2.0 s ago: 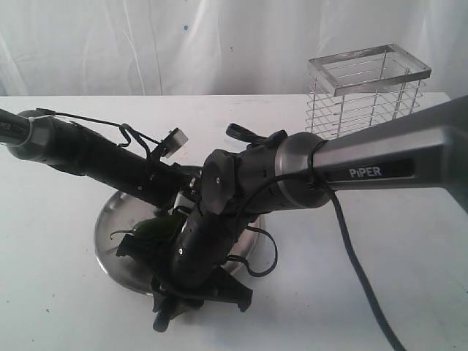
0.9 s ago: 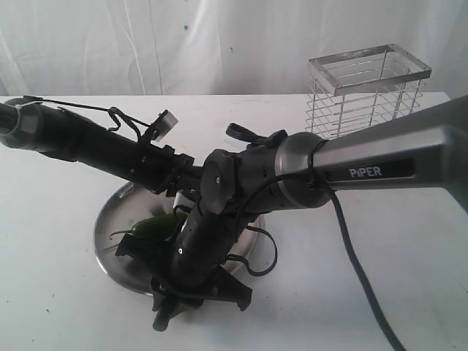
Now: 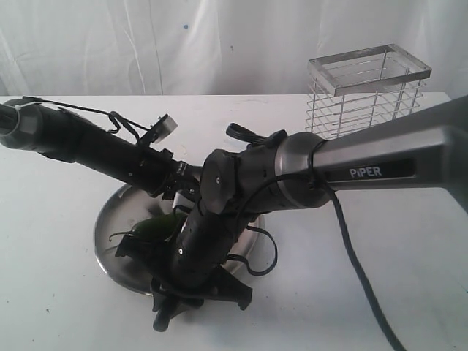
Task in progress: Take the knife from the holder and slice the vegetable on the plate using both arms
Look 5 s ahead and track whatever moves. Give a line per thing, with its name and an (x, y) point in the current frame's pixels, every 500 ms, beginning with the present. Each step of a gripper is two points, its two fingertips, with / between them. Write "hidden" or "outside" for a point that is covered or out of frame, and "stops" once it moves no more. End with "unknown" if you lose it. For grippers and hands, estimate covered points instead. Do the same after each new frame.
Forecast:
black knife: (173, 273) (173, 273) (174, 276) (169, 287) (169, 290) (185, 261) (195, 236) (180, 252) stops
green cucumber: (161, 227) (159, 228) (152, 230) (149, 232) (147, 233) (148, 230) stops
round steel plate: (178, 231) (175, 232) (167, 233) (165, 234) stops
robot's left gripper: (213, 200)/(214, 199) (210, 204)/(211, 204) (200, 211)/(201, 211) (195, 213)/(197, 213) (201, 205)/(203, 204) (142, 114)/(144, 113) (102, 117)/(104, 116) (102, 129)/(103, 128) (50, 30)/(52, 28) outside outside
robot's right gripper: (154, 310)/(166, 315) (153, 310)/(166, 315) (154, 314)/(167, 319) (146, 342)/(160, 347) (145, 335)/(158, 341) (164, 309)/(178, 313) (172, 267)/(185, 271) (162, 272)/(188, 280) (162, 225)/(193, 231) (308, 202)/(308, 202) outside

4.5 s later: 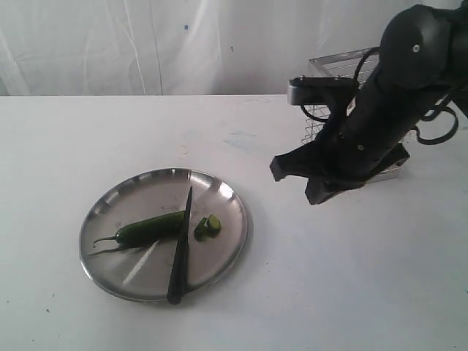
robot's right gripper: (308, 202)/(308, 202) outside outside outside outside outside outside stops

